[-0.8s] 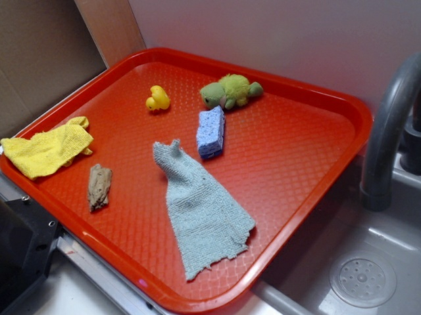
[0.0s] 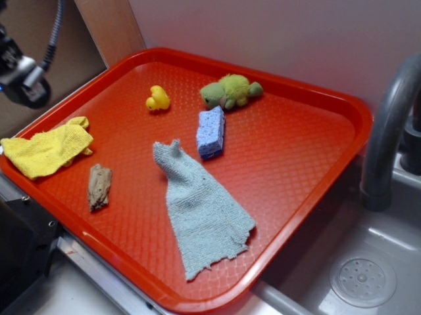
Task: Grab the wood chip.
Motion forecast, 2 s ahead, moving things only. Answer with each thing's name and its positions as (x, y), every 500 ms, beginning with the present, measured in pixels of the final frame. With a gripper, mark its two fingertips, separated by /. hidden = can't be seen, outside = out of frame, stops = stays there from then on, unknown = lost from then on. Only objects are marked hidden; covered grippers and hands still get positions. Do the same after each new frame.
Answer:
brown wood chip: (99, 188) (99, 188) (97, 190) (99, 192) (74, 145)
robot's right gripper: (2, 74)/(39, 83) (60, 144)/(103, 146) (87, 172)/(126, 178) (100, 179)/(123, 183) (78, 142)/(97, 150)

